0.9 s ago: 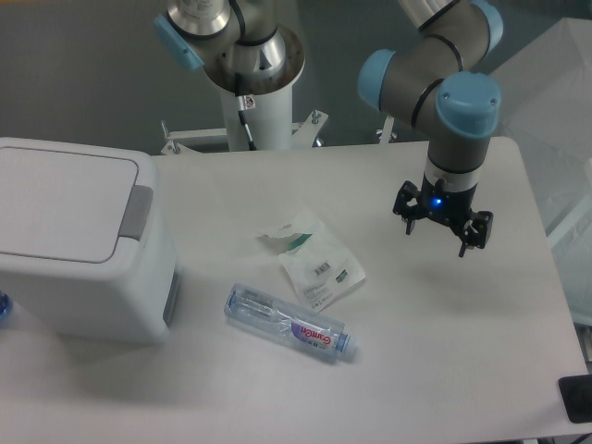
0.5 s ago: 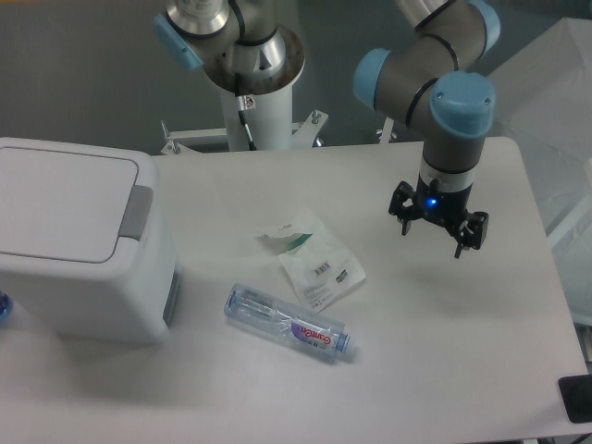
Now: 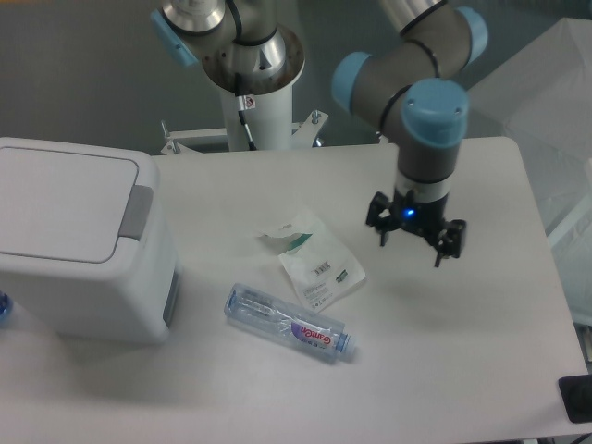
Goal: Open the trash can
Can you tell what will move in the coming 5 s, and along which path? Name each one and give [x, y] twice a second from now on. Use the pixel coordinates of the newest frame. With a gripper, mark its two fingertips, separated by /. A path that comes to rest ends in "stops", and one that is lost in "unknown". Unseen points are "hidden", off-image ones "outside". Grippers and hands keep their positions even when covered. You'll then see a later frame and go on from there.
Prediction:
gripper: [439, 260]/[388, 242] [379, 290]/[322, 279] [308, 296]/[243, 285] [242, 243]/[173, 223] [219, 219]/[152, 197] [220, 223]/[153, 201] [219, 226]/[153, 204] [217, 229]/[151, 207] [217, 228]/[151, 207] [217, 229]/[151, 207] [210, 235]/[145, 213]

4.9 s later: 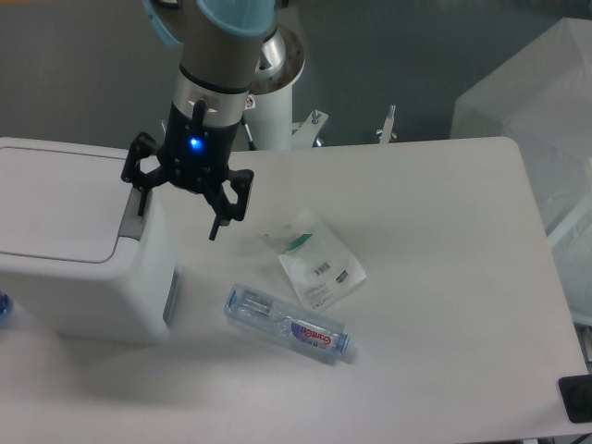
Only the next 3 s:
white trash can lid: [61, 203] [32, 164] [6, 141] hidden hidden hidden hidden
gripper: [210, 234]/[145, 212] [206, 239]/[141, 217] [206, 241]/[142, 218] [207, 234]/[141, 211] [223, 235]/[156, 213] [251, 235]/[184, 216] [313, 251]/[246, 242]

